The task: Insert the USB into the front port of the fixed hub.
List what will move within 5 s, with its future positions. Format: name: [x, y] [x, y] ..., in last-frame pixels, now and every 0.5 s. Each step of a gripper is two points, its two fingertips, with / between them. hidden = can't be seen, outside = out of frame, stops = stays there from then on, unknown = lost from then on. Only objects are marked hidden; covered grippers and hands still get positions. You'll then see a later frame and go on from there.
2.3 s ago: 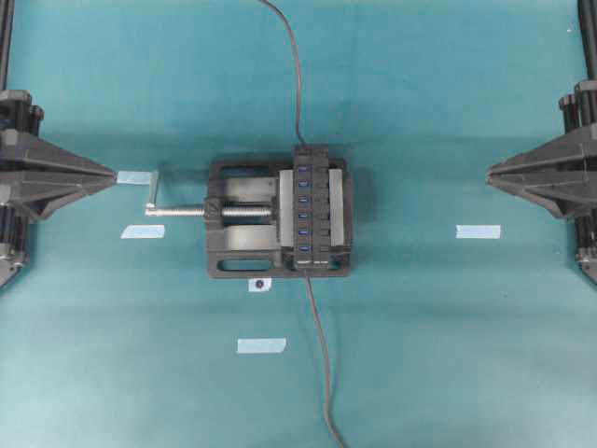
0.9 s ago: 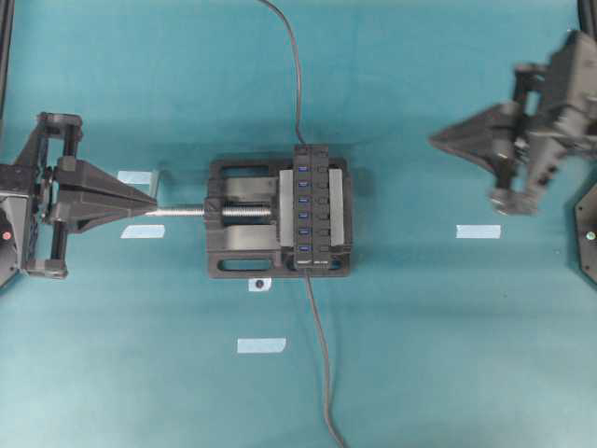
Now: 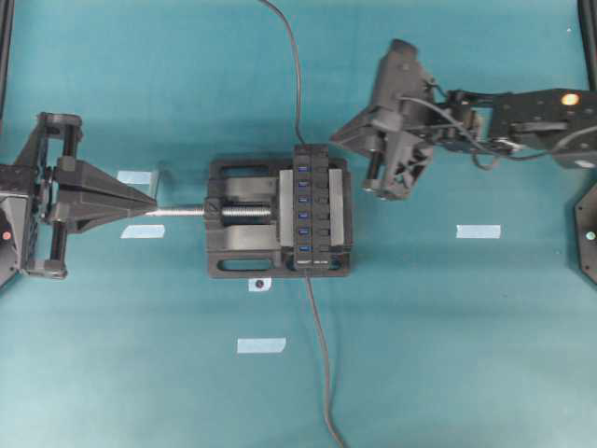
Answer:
black USB plug with cable: [302, 151] [302, 151] [302, 151] [302, 151] [302, 151] [302, 151] [302, 151] [303, 161] [305, 184] [306, 203] [306, 217]
robot's right gripper: [337, 135]/[337, 135] [330, 134]/[330, 133] [315, 162]/[326, 120] [310, 170]/[321, 123] [299, 166]/[310, 120] [300, 158]/[306, 130] [303, 145]/[304, 141] [307, 148]/[308, 144] [308, 182]/[308, 177] [306, 201]/[307, 197] [307, 210]/[307, 206]

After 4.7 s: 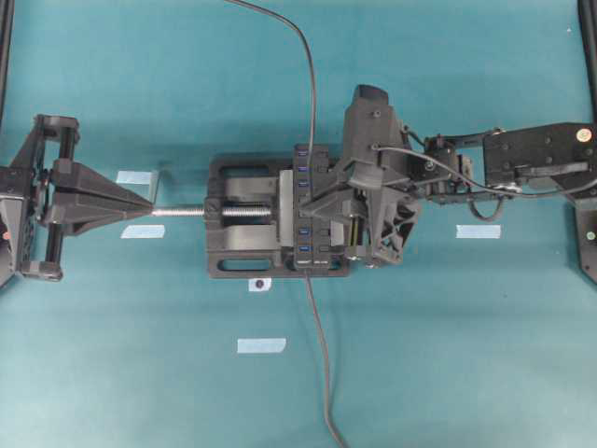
black USB plug with cable: [306, 206] [305, 223] [304, 236] [304, 242] stops
robot's right gripper: [306, 202]/[307, 199] [307, 219]/[307, 215] [303, 233]/[303, 230] [302, 238]/[302, 234] [301, 240]/[301, 236] [304, 238]/[304, 235] [305, 237]/[306, 234] [306, 236]/[307, 233] [303, 238]/[303, 235] [306, 242]/[306, 238] [309, 243]/[309, 240]

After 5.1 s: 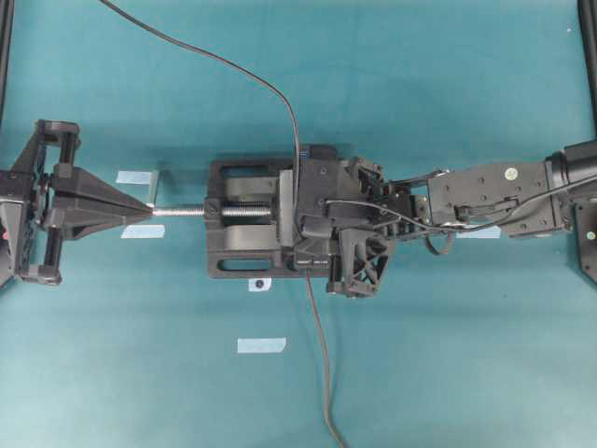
robot's right gripper: [309, 243]/[309, 240] [308, 243]/[308, 240] [305, 244]/[306, 240] [306, 268]/[310, 225] [307, 271]/[311, 222] [309, 262]/[313, 212] [326, 256]/[330, 204] [337, 256]/[341, 204] [347, 253]/[350, 201] stops

